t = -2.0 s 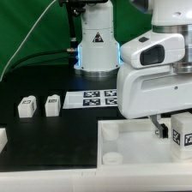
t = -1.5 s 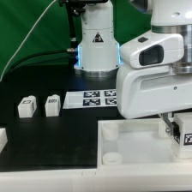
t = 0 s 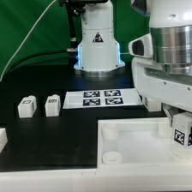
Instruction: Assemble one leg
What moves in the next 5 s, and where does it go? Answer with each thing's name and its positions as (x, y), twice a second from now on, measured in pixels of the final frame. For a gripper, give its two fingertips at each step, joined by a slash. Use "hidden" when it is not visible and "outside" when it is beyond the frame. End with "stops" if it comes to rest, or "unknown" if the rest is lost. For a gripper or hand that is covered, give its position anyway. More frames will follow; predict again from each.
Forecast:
gripper: (182, 130)/outside (180, 127)/outside (175, 126)/outside (168, 130)/outside (162, 132)/outside (165, 132)/outside (174, 132)/outside (177, 130)/outside (184, 129)/outside (181, 125)/outside (172, 125)/outside

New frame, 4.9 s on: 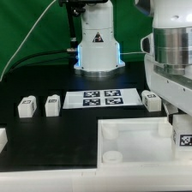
gripper: (175, 125)/outside (165, 129)/outside (161, 134)/outside (170, 134)/outside (173, 133)/outside (178, 129)/outside (184, 128)/outside (180, 125)/outside (173, 126)/outside (164, 129)/outside (161, 134)/outside

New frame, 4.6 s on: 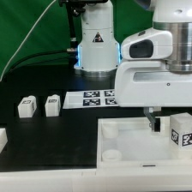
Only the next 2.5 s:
white table leg with tags: (183, 136) (183, 136) (182, 136) (182, 136) (172, 134) (164, 133)
white square tabletop: (144, 143) (144, 143) (143, 143) (143, 143) (136, 140) (131, 137)
gripper: (161, 131)/outside (161, 134)/outside (171, 133)/outside (173, 133)/(190, 131) (170, 130)/(189, 133) (151, 125)/(166, 133)

